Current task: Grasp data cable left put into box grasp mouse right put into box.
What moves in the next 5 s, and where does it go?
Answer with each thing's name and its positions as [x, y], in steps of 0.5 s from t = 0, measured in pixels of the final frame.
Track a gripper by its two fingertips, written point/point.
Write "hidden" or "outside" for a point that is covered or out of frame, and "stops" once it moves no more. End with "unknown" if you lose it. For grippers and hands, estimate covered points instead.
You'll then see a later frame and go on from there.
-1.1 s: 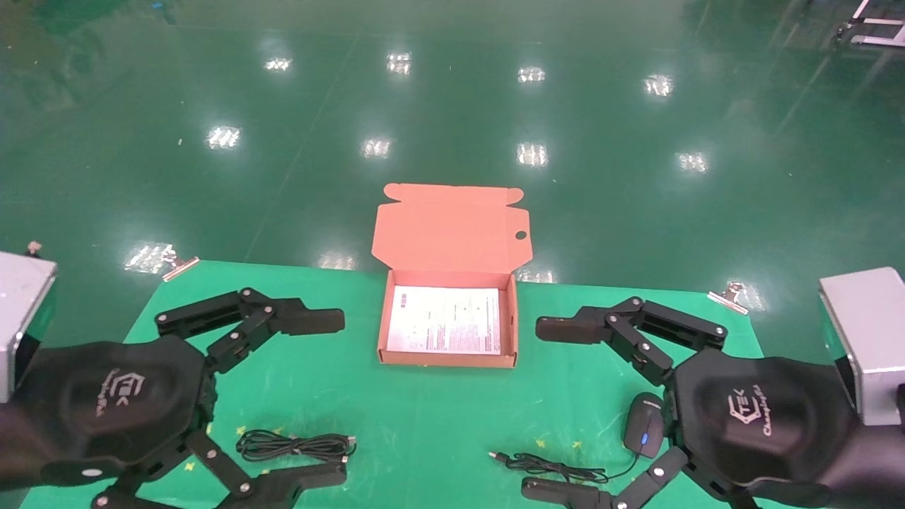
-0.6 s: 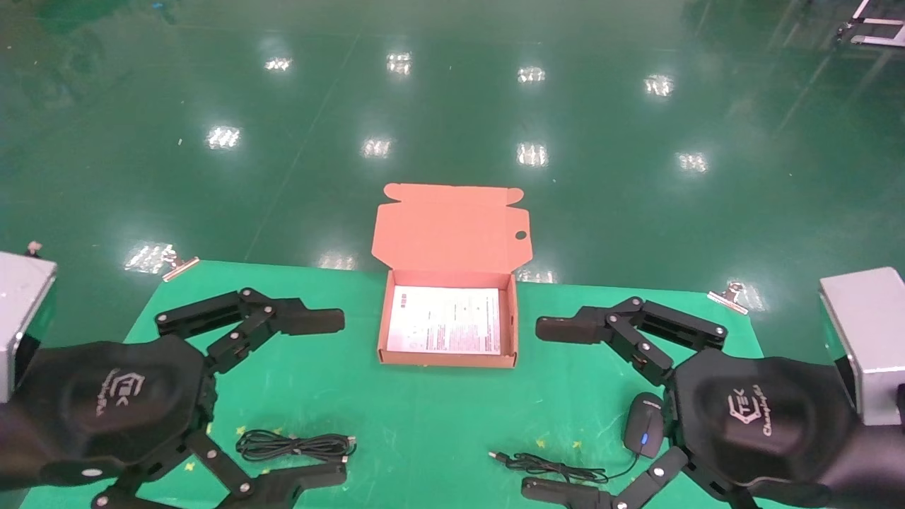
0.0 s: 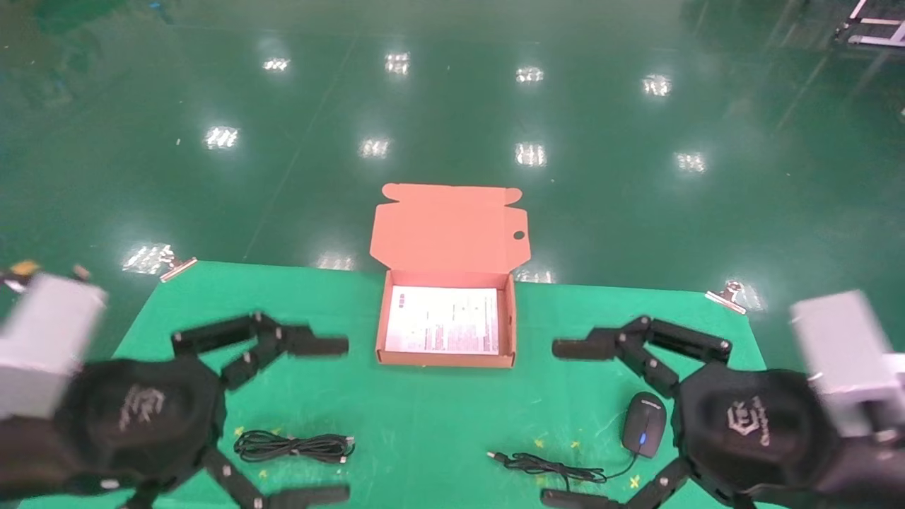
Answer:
black coiled data cable: [294, 447] [294, 447] [294, 447] [294, 447] [294, 447] [294, 447] [295, 447] [297, 449] [308, 364] [322, 258] [337, 151]
black wired mouse: [631, 433] [631, 433] [631, 433] [631, 433] [631, 433] [631, 433] [630, 432] [629, 431] [593, 345] [548, 238] [503, 130]
robot's left gripper: [339, 488]/[342, 374] outside/[337, 432] [281, 499]/[304, 431] [284, 492]/[301, 431] [300, 492]/[304, 435] [298, 485]/[297, 430] [298, 482]/[298, 432] [300, 475]/[300, 440] [302, 464]/[302, 452] [286, 376]/[286, 369] [324, 201]/[323, 194]
robot's right gripper: [559, 487]/[561, 375] outside/[600, 452] outside/[627, 448] [634, 502]/[609, 440] [605, 500]/[590, 441] [596, 497]/[584, 439] [595, 494]/[584, 442] [592, 485]/[584, 451] [588, 474]/[586, 463] [602, 371]/[602, 367] [527, 148]/[528, 143]

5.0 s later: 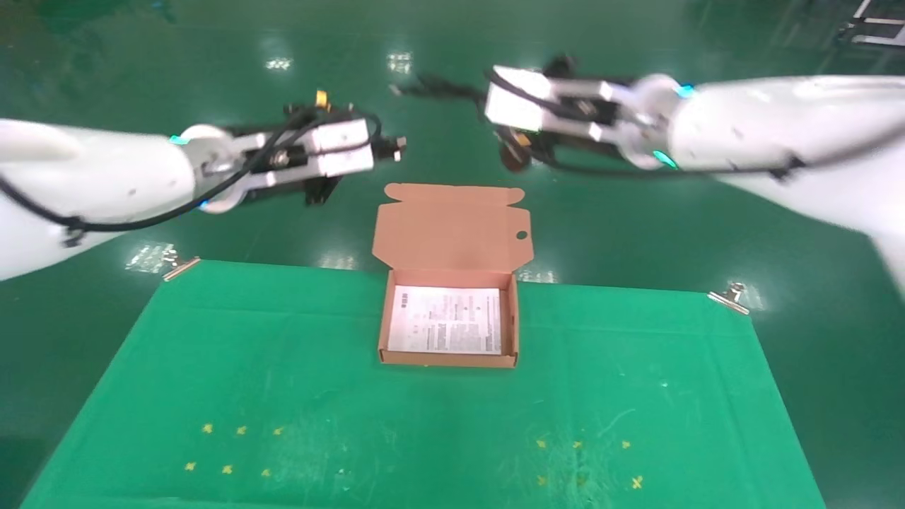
black coiled data cable: [337, 151] [329, 145] [273, 167] [243, 174] [243, 174] [243, 174] [279, 184] [365, 218] [430, 264] [444, 299] [446, 301]
black wired mouse: [503, 130] [484, 142] [466, 201] [430, 263] [422, 301] [437, 312] [442, 321] [450, 326] stops
robot's left gripper: [324, 201]/[323, 194] [339, 152]/[337, 144] [273, 177]/[272, 169] [236, 182]/[235, 174] [236, 182]/[235, 174] [236, 182]/[235, 174] [276, 192]/[275, 185] [360, 229]/[360, 223] [426, 276]/[426, 270] [443, 308]/[444, 302] [448, 314]/[449, 305]
robot's right gripper: [527, 148]/[528, 143] [473, 89]/[473, 84] [453, 158]/[453, 154] [413, 232]/[414, 228] [427, 274]/[429, 271] [455, 313]/[456, 310] [465, 306]/[468, 301] [518, 271]/[526, 254] [567, 274]/[586, 235] [597, 281]/[621, 228] [601, 275]/[625, 221]

